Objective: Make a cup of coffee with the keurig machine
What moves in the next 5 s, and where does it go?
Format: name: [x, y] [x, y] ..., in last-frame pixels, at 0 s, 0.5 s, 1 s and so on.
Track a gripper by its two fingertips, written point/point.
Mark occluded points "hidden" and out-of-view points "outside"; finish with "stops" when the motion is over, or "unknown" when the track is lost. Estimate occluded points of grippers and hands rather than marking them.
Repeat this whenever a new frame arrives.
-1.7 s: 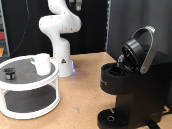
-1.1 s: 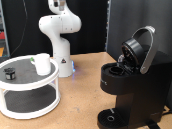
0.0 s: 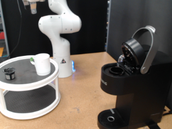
robot gripper: [34, 13]/[27, 9] [20, 17]/[15, 13] [6, 20]/[2, 16] [2, 24]/[0, 19] [1, 30]/[0, 25] [4, 47]/[3, 40] [7, 59]/[7, 51] [9, 68]/[10, 60] [9, 73]/[11, 66] [9, 77]/[11, 70] [9, 75]/[11, 72]

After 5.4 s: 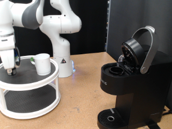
black reusable coffee pod: [11, 70] [13, 60] [17, 51] [28, 45] [41, 42] [55, 41] [66, 42] [75, 42] [85, 41] [95, 40] [100, 39]
robot gripper: [10, 72]/[12, 69] [11, 62]/[13, 59] [15, 53]/[17, 50] [25, 47]/[27, 44] [37, 43]/[39, 40] [50, 43]/[53, 40] [61, 44]/[64, 41] [71, 44]/[73, 41] [83, 43]/[83, 40] [94, 42]/[94, 38] [99, 41]/[99, 37]

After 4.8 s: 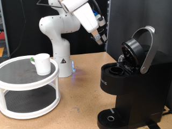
black reusable coffee pod: [99, 37] [101, 41] [109, 48] [115, 55] [117, 61] [115, 66] [116, 67] [117, 67] stops
robot gripper: [98, 40]/[98, 36] [100, 43]/[99, 39] [109, 50]/[108, 47] [115, 57]/[114, 53] [117, 64]/[115, 60] [115, 70]/[113, 65] [117, 72]/[114, 66] [118, 75]/[115, 67] [120, 76]/[115, 67] [118, 73]/[114, 63] [115, 65]/[111, 57]

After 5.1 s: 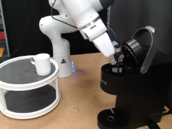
robot gripper: [114, 64]/[110, 56] [119, 63]/[111, 57] [119, 66]/[111, 59] [115, 64]/[110, 55] [107, 58]/[104, 50] [104, 52]/[102, 43] [103, 35]/[100, 28] [110, 30]/[103, 25] [122, 28]/[113, 23] [136, 27]/[128, 23] [145, 25]/[139, 23]

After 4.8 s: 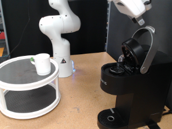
Keurig lid with silver handle: [139, 50] [139, 50] [139, 50] [139, 50] [138, 50] [134, 50] [129, 53] [127, 57] [124, 60] [123, 63] [124, 65]
robot gripper: [142, 25]/[135, 22] [149, 25]/[146, 24] [156, 26]/[153, 25] [157, 29]/[154, 28] [157, 32]/[153, 30] [147, 31]/[144, 30] [134, 36]/[132, 35] [127, 42]/[125, 41] [120, 48]/[118, 46] [114, 54]/[112, 53] [110, 58]/[108, 57]

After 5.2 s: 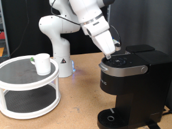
robot gripper: [109, 59]/[107, 58] [109, 57]/[108, 56] [111, 47]/[110, 46] [112, 40]/[111, 39] [107, 36]/[107, 34] [94, 30]/[95, 28] [83, 27]/[84, 24] [71, 24]/[72, 22] [59, 23]/[60, 20] [50, 22]/[51, 19] [32, 24]/[34, 22]

